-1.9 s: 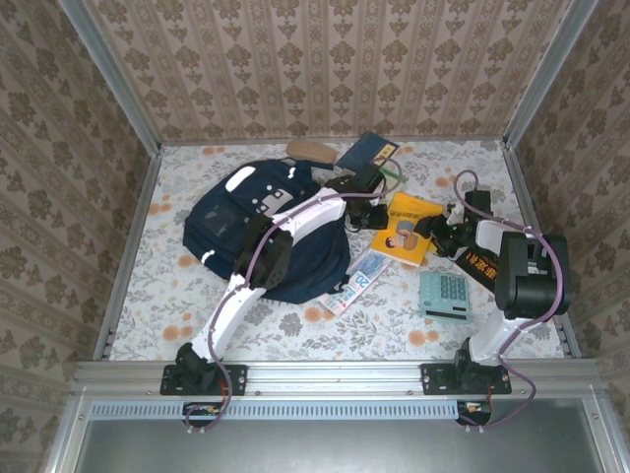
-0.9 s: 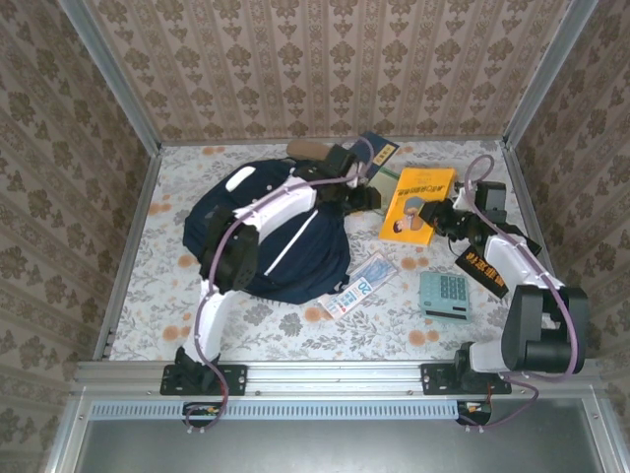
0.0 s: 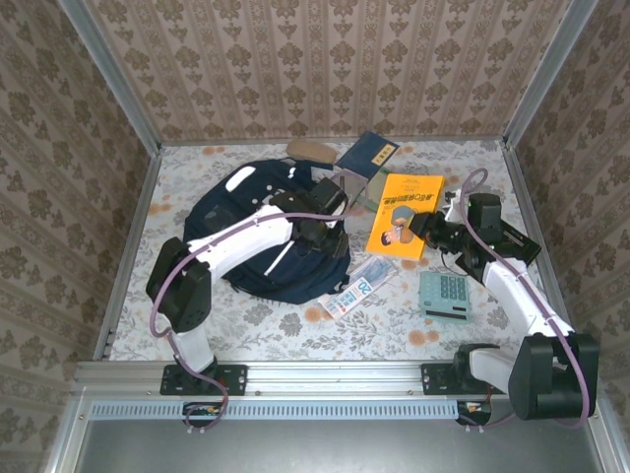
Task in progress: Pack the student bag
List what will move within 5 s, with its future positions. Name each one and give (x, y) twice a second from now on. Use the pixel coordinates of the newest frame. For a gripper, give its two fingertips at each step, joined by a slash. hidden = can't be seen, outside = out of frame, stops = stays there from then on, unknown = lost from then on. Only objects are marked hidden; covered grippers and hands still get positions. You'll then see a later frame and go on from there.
yellow book: (405, 216) (406, 221) (397, 225) (387, 230) (387, 230) (387, 231) (355, 222) (323, 214) (291, 206) hidden hidden
robot's left gripper: (323, 243)/(339, 249) (327, 251)/(333, 253) (326, 240)/(326, 240) (319, 233)/(328, 236) (304, 239)/(317, 244) (304, 246)/(304, 247) (290, 206)/(290, 206) (275, 193)/(275, 193) (276, 187)/(276, 187) (274, 192)/(274, 192) (259, 201)/(259, 201)
robot's right gripper: (406, 223)/(409, 225) (407, 228)/(409, 230) (398, 233)/(400, 235) (390, 237)/(392, 239) (390, 237)/(393, 239) (389, 238)/(391, 240) (371, 222)/(373, 224) (314, 216)/(317, 219) (279, 212)/(281, 214) (258, 219)/(268, 228) (278, 225)/(294, 234)

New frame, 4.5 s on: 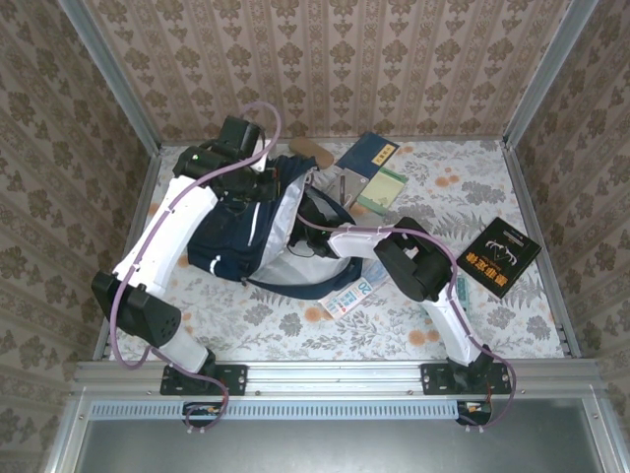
navy backpack: (266, 228) (257, 230) (248, 235) (249, 235) (246, 235) (243, 236) stops
black book with orange title: (498, 257) (498, 257) (498, 257) (498, 257) (482, 251) (444, 238) (421, 233) (421, 233) (421, 232) (418, 229) (407, 217)
robot's left gripper: (274, 192)/(274, 192) (259, 201)/(259, 201) (251, 213)/(251, 213) (259, 217)/(259, 217) (261, 220)/(268, 220) (272, 212)/(286, 214) (330, 213)/(341, 214) (386, 227)/(395, 228) (392, 233)/(397, 233) (391, 230)/(392, 230) (382, 223)/(384, 223)
robot's right gripper: (257, 219)/(268, 227) (277, 225)/(294, 234) (357, 212)/(376, 222) (472, 218)/(490, 239) (461, 232)/(478, 249) (399, 219)/(418, 232) (411, 212)/(432, 226) (431, 237)/(450, 251) (429, 237)/(448, 251) (424, 232)/(437, 246) (418, 216)/(425, 226)

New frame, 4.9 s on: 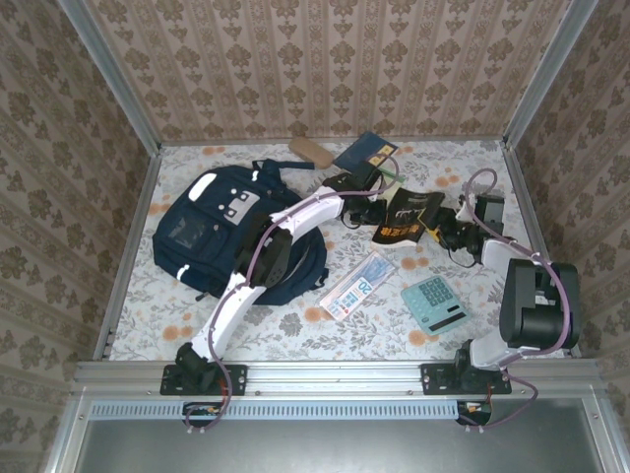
black book with orange title: (408, 217) (407, 218) (406, 219) (404, 207) (393, 200) (384, 202) (380, 206) (368, 208) (323, 206) (270, 214) hidden
robot's left gripper: (382, 223)/(383, 223) (382, 224)/(384, 224) (379, 226)/(387, 226) (372, 197)/(390, 197) (294, 217)/(312, 219) (284, 239)/(298, 242) (280, 248)/(294, 254) (280, 235)/(280, 235) (262, 203)/(262, 203) (255, 198)/(255, 198) (259, 197)/(259, 197)
robot's right gripper: (418, 217)/(426, 228) (418, 224)/(426, 234) (415, 230)/(417, 232) (414, 220)/(416, 221) (408, 210)/(409, 212) (394, 215)/(396, 216) (394, 219)/(396, 220) (383, 220)/(384, 222) (339, 219)/(340, 220) (286, 226)/(288, 227) (261, 226)/(263, 228)

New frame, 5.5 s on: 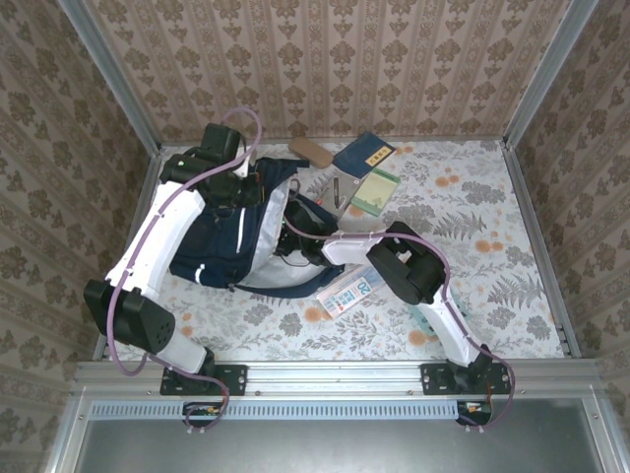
navy backpack: (251, 231) (247, 234) (243, 238) (241, 239) (241, 239) (241, 239) (231, 236) (224, 235) stops
blue book with yellow label: (363, 156) (363, 156) (363, 156) (363, 156) (364, 158) (369, 168) (390, 198) (399, 219) (400, 223) (400, 223) (391, 219)
green notepad: (375, 191) (375, 191) (375, 191) (375, 191) (377, 193) (387, 203) (411, 229) (425, 249) stops
gray pen box: (337, 195) (337, 195) (337, 195) (337, 195) (337, 196) (337, 200) (335, 211) (335, 217) stops
robot's left gripper: (259, 198)/(259, 198) (249, 211)/(249, 211) (245, 221)/(245, 221) (247, 222)/(247, 222) (247, 222)/(247, 222) (247, 222)/(248, 222) (248, 224)/(248, 224) (254, 223)/(264, 223) (312, 212)/(326, 214) (365, 201)/(384, 204) (365, 208)/(384, 210)
robot's right gripper: (246, 235)/(257, 241) (273, 231)/(288, 235) (341, 199)/(352, 203) (370, 172)/(370, 172) (359, 166)/(359, 166) (367, 179)/(367, 179) (389, 213)/(389, 213) (403, 243)/(403, 243) (417, 210)/(432, 216) (425, 213)/(440, 221) (406, 203)/(419, 211)

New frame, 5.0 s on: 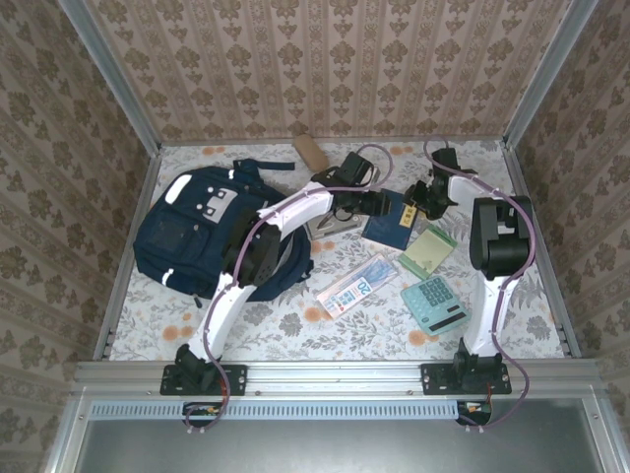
blue book with yellow label: (391, 219) (386, 219) (387, 221) (388, 221) (389, 221) (386, 220) (383, 218) (388, 218) (386, 216) (382, 205) (376, 188)
gray pen box: (334, 219) (330, 219) (331, 219) (332, 220) (318, 229) stops
robot's left gripper: (365, 208)/(384, 210) (360, 208)/(376, 208) (364, 211)/(380, 212) (368, 214)/(385, 216) (348, 215)/(365, 215) (364, 209)/(382, 209) (360, 221)/(376, 219) (367, 221)/(380, 215) (378, 218)/(386, 211) (374, 219)/(375, 218) (364, 185)/(366, 184)
robot's right gripper: (406, 203)/(419, 212) (401, 207)/(415, 215) (401, 225)/(415, 232) (402, 227)/(413, 233) (402, 227)/(413, 233) (402, 227)/(413, 232) (395, 221)/(404, 225) (399, 221)/(408, 226) (394, 221)/(402, 226) (394, 217)/(406, 225) (389, 188)/(397, 198)

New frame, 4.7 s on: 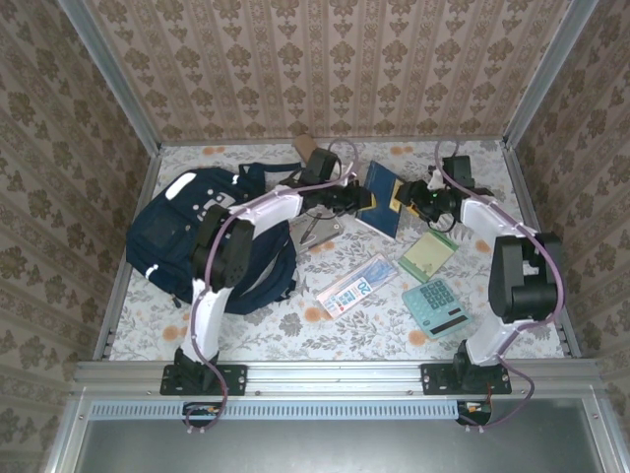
navy backpack: (214, 238) (214, 238) (214, 238) (214, 238) (214, 238) (214, 238) (213, 238) (213, 237) (217, 236) (225, 236) (232, 236)
blue book with yellow label: (380, 200) (374, 179) (375, 178) (374, 180) (369, 190) (364, 200) (357, 204) (345, 210) (333, 216) hidden hidden
gray pen box: (316, 229) (316, 229) (316, 229) (316, 229) (316, 229) (316, 229) (316, 229) (317, 228) (320, 226) (324, 223) (328, 220)
robot's left gripper: (373, 206)/(374, 205) (365, 188)/(366, 187) (364, 185)/(365, 184) (364, 188)/(365, 187) (327, 196)/(337, 192) (262, 236)/(276, 236) (250, 250)/(263, 254) (251, 254)/(251, 254) (239, 212)/(239, 212) (231, 204)/(232, 204) (234, 204)/(234, 204)
robot's right gripper: (395, 198)/(406, 207) (386, 182)/(392, 192) (382, 175)/(386, 186) (377, 183)/(378, 185) (378, 189)/(378, 191) (364, 205)/(364, 206) (358, 209)/(359, 210) (352, 212)/(353, 214) (321, 222)/(323, 224) (270, 235)/(272, 237) (228, 230)/(230, 231)

